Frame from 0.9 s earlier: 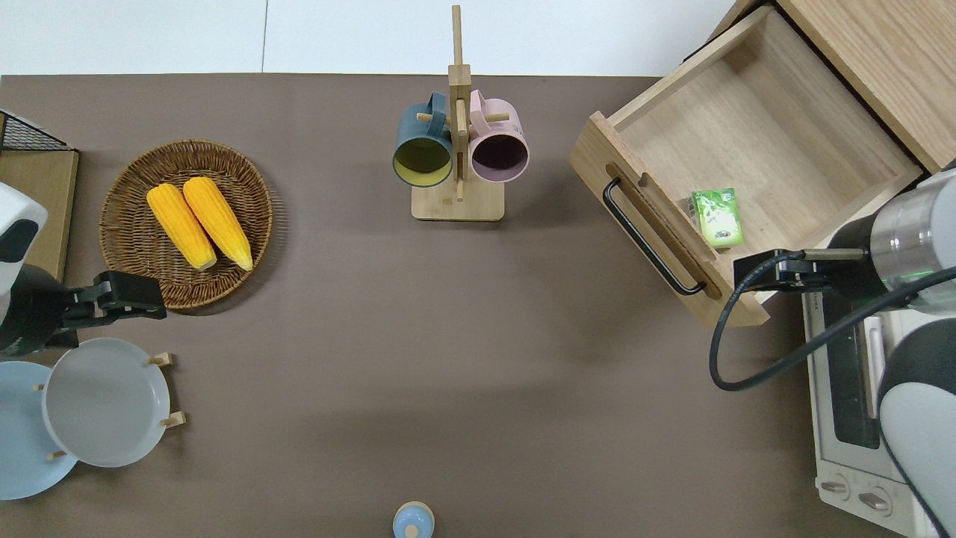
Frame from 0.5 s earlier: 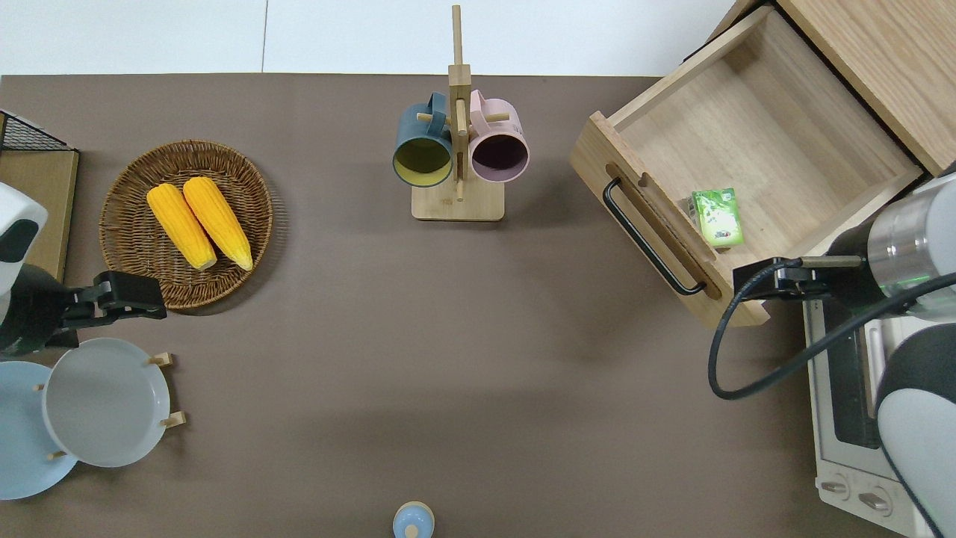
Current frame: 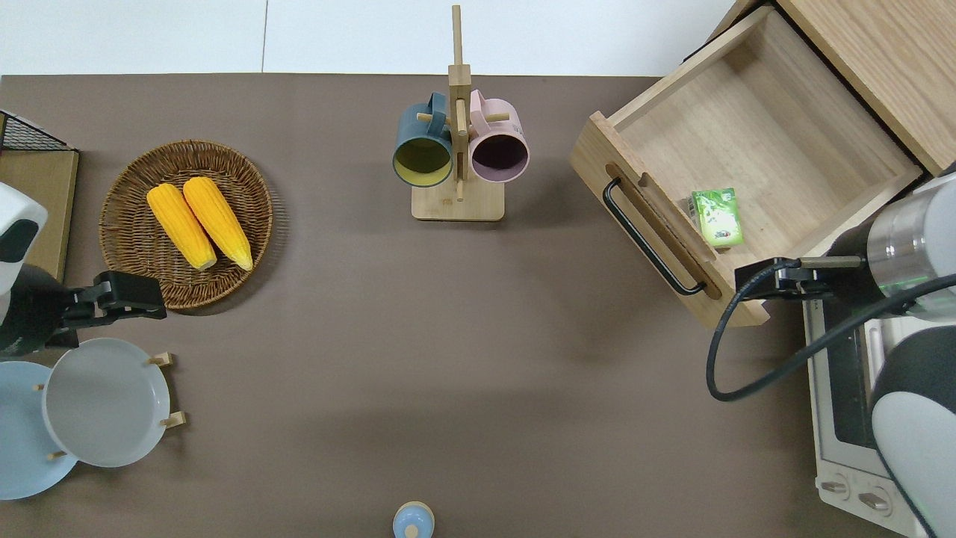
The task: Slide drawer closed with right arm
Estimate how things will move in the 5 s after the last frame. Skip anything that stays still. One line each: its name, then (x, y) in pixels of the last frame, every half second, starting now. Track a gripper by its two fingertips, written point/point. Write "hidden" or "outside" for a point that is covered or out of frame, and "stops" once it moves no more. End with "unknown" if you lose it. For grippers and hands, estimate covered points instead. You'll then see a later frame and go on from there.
robot's right gripper: (831, 293)/(747, 292) (827, 294)/(742, 293) (822, 295)/(739, 294) (788, 303)/(750, 298) (754, 330)/(753, 330) (693, 358)/(692, 358) (636, 355)/(635, 354) (617, 335)/(617, 334) (612, 310)/(611, 309) (605, 289)/(605, 289) (620, 269)/(620, 268)

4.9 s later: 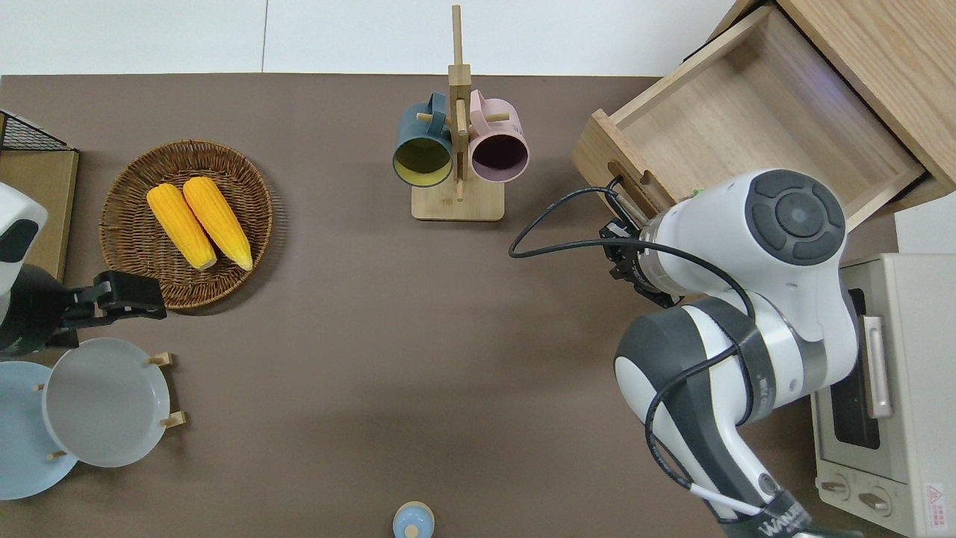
wooden drawer with black handle: (754, 161) (773, 146) (808, 121) (843, 95) (885, 63) (907, 46) stops
robot's right gripper: (619, 273)/(619, 272) (627, 237)/(627, 236) (661, 216)/(661, 215) (696, 193)/(696, 193) (741, 172)/(741, 171) (777, 159)/(777, 158) (776, 157)/(776, 157) (744, 161)/(744, 161) (720, 214)/(696, 198) (770, 244)/(699, 228) (827, 277)/(745, 276)

